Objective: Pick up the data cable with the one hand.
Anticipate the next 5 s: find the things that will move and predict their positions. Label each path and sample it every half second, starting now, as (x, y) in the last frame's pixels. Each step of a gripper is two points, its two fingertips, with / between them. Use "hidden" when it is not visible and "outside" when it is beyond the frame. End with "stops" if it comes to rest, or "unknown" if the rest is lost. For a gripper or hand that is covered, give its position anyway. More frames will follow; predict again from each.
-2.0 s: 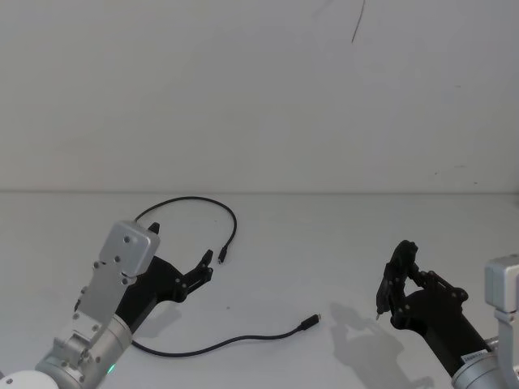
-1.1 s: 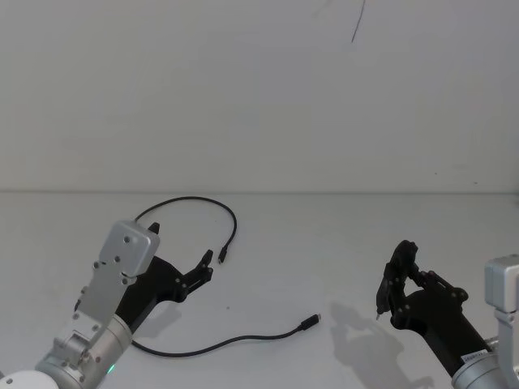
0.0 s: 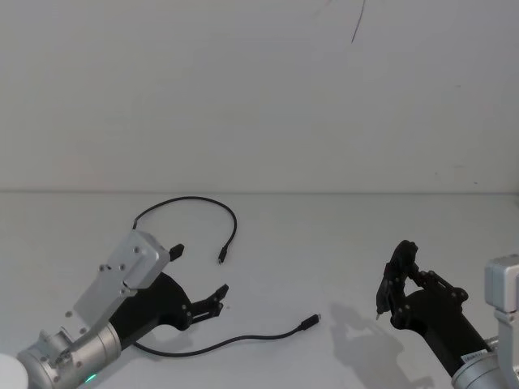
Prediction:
black data cable: (212, 278) (212, 278) (212, 278) (212, 278) (212, 278) (212, 278) (212, 278) (212, 278) (212, 278) (214, 276) (223, 271)
black voltage tester pen: (396, 276) (396, 276) (396, 276) (396, 276) (396, 276) (396, 276) (396, 276) (396, 276) (396, 276) (397, 274) (403, 259)
robot's left gripper: (187, 247)/(228, 288) (211, 271)/(240, 322) (234, 299)/(254, 351) (244, 302)/(262, 351) (246, 299)/(266, 342) (246, 300)/(263, 345) (242, 305)/(257, 350) (241, 314)/(256, 355) (245, 325)/(252, 347) (246, 334)/(248, 338) (259, 321)/(260, 325)
robot's right gripper: (391, 270)/(406, 266) (391, 270)/(406, 266) (391, 270)/(406, 266) (391, 270)/(406, 266) (391, 270)/(406, 266) (391, 270)/(406, 266) (391, 270)/(406, 266) (391, 270)/(406, 266) (391, 270)/(406, 266) (391, 270)/(406, 266) (399, 251)/(414, 247)

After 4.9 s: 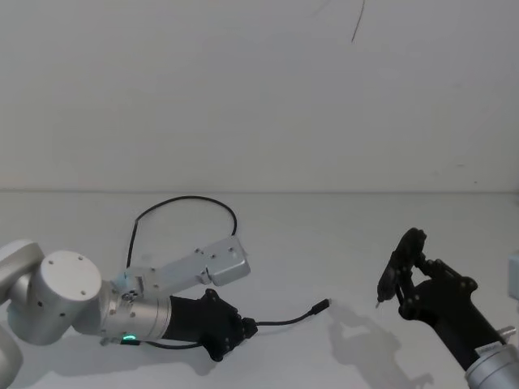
black data cable: (221, 272) (234, 265) (238, 263) stops
black voltage tester pen: (401, 264) (413, 239) (418, 232) (417, 230) (415, 227) (413, 226) (410, 227) (407, 227) (403, 229) (407, 232) (411, 232)
robot's left gripper: (256, 325)/(257, 329) (267, 309)/(268, 314) (271, 304)/(272, 308) stops
robot's right gripper: (397, 257)/(412, 253) (410, 230)/(424, 227) (417, 222)/(430, 220) (420, 219)/(432, 218) (417, 217)/(429, 216) (410, 217)/(422, 216) (407, 217)/(420, 217) (406, 217)/(418, 217) (403, 219)/(415, 218) (406, 222)/(419, 221) (410, 222)/(423, 222)

